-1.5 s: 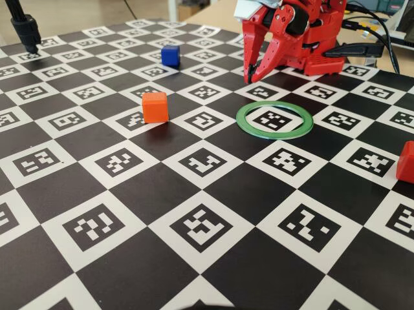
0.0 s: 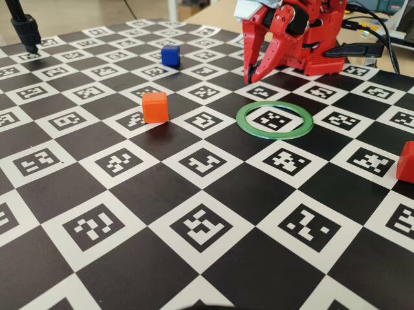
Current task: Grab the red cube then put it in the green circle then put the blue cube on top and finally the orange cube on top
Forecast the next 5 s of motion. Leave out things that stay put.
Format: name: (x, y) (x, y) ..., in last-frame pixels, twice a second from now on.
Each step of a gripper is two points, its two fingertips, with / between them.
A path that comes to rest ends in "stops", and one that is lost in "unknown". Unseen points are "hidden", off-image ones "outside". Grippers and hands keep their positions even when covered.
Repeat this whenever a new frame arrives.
red robot gripper: (247, 83)/(252, 82) (246, 79)/(251, 78) (245, 75)/(249, 75) (244, 72)/(248, 71) outside outside outside outside outside (398, 119)/(406, 99) (396, 161)/(405, 134)

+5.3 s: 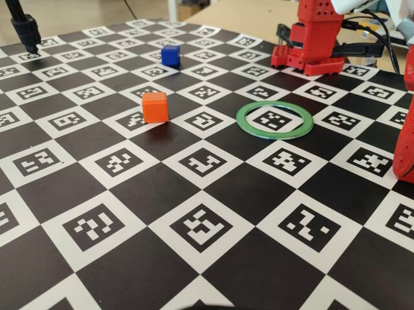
red cube: (411, 162) (411, 162) (411, 162) (411, 162) (411, 162) (411, 162) (407, 158) (402, 122) (362, 43) (316, 7) (302, 20)
red robot gripper: (398, 176)/(406, 146) (389, 185)/(402, 152) (397, 189)/(404, 154) (404, 194)/(406, 157) (410, 199)/(409, 159) (413, 201)/(412, 160) (412, 189)/(408, 157) (408, 149)/(400, 123) (368, 66)/(359, 46) (312, 23)/(321, 11) (293, 34)/(311, 23)

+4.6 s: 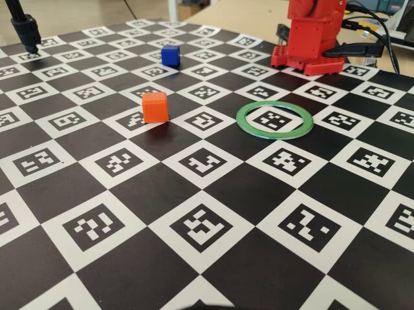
red cube: (307, 2) (301, 24) (295, 46) (289, 68) (283, 83) (280, 96) (278, 104) (276, 107) stops
red robot gripper: (300, 16)/(314, 6) (291, 38)/(310, 28) (282, 61)/(305, 50) (272, 83)/(300, 72) (267, 99)/(294, 87) (266, 111)/(291, 99) (265, 119)/(290, 107) (263, 123)/(288, 111) (262, 123)/(287, 111) (263, 123)/(288, 111) (259, 124)/(289, 110)

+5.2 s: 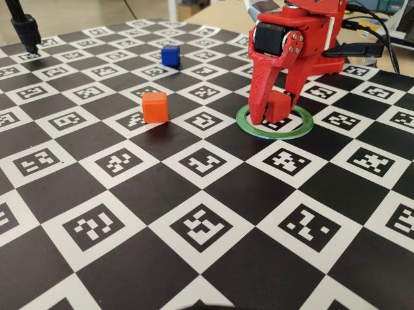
red robot gripper: (256, 125)/(289, 110) (247, 115)/(289, 103) (239, 106)/(289, 96) (238, 71)/(292, 66) (238, 37)/(292, 34) outside outside outside (153, 42)/(187, 37) (151, 58)/(185, 53) (149, 62)/(184, 57)

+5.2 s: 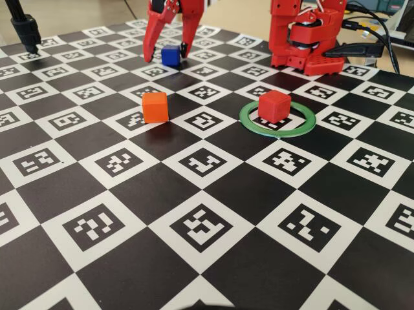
blue cube: (171, 56) (171, 56) (171, 56) (171, 56) (171, 56) (171, 56) (171, 56) (171, 53) (172, 41) (171, 26) (166, 1)
red robot gripper: (148, 62)/(184, 57) (144, 59)/(184, 58) (142, 58)/(184, 59) (141, 57)/(184, 60) (141, 55)/(184, 61) (142, 55)/(184, 62) (147, 57)/(184, 63) (157, 59)/(184, 61) (160, 48)/(185, 49) (160, 33)/(184, 32) (152, 9)/(180, 6)

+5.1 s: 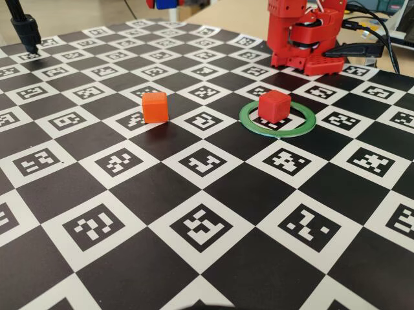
blue cube: (166, 1) (190, 0) (249, 0) (269, 10) (289, 21) (288, 42) (281, 59) (267, 68) (273, 67) (277, 68) (279, 72)
red robot gripper: (151, 8)/(180, 6) (171, 7)/(206, 5) (229, 7)/(264, 2) (249, 21)/(283, 12) (269, 35)/(302, 22) (268, 58)/(300, 43) (263, 75)/(293, 60) (249, 83)/(279, 68) (256, 82)/(285, 67) (260, 83)/(290, 68) (262, 88)/(290, 72)

